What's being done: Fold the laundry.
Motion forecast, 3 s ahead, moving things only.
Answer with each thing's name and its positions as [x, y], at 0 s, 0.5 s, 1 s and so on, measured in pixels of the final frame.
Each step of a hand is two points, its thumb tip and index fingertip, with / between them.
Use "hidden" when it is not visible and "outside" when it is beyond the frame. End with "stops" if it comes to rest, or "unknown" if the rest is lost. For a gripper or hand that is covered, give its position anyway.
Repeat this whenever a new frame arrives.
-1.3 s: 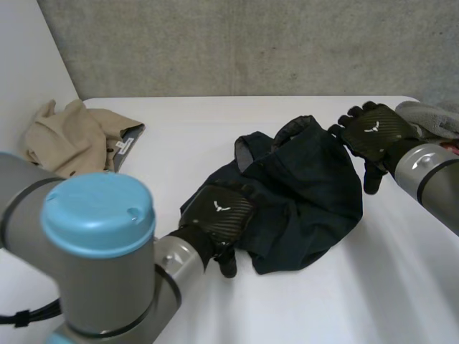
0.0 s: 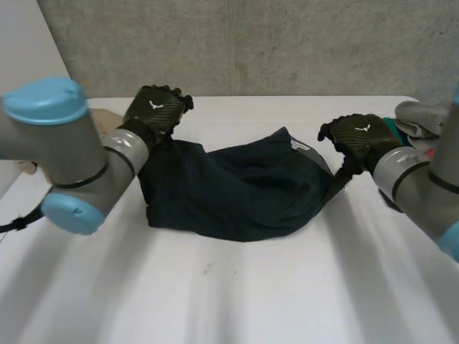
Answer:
dark navy shorts: [235, 186] [236, 183] [237, 181] [246, 178] [248, 144] [252, 130] [268, 208]
left robot hand: [169, 138]/[186, 110] [167, 171]/[181, 145] [165, 204]/[176, 180] [140, 141]/[153, 126] [151, 114]/[162, 103] [165, 133]/[177, 122] [158, 269]/[178, 247]
right robot hand: [340, 180]/[321, 139] [322, 190]/[305, 163] [303, 199]/[289, 188] [361, 166]/[340, 149] [349, 137]/[334, 121] [333, 140]/[323, 127] [361, 244]/[339, 229]

